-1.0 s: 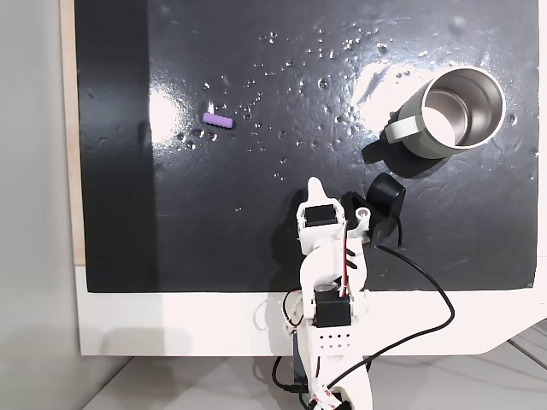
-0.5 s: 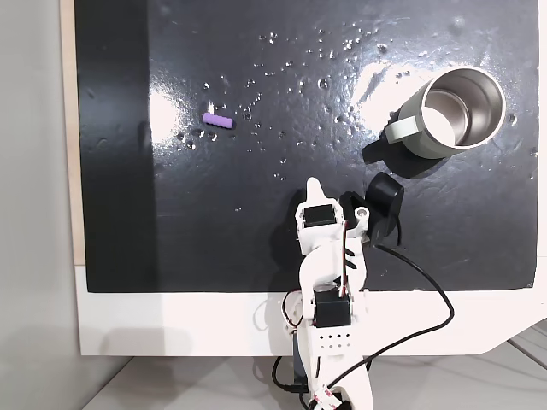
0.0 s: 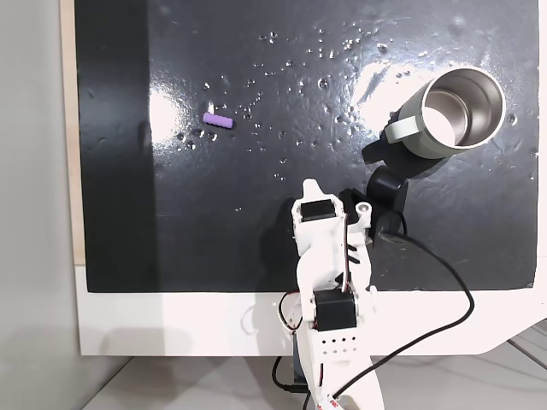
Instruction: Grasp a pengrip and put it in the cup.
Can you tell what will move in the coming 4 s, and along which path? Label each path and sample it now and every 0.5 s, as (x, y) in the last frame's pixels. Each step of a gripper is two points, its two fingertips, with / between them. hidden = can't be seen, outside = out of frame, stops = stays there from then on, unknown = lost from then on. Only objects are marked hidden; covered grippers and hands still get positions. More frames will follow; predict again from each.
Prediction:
purple pen grip: (218, 120) (218, 120) (218, 120) hidden hidden hidden hidden (379, 109) (456, 115)
gripper: (313, 182)/(313, 182) (285, 145)/(285, 145) (252, 132)/(252, 132) (232, 125)/(237, 105) (216, 131)/(222, 95) (226, 131)/(227, 129) (259, 121)/(259, 120) (386, 109)/(386, 108) (470, 100)/(470, 98)

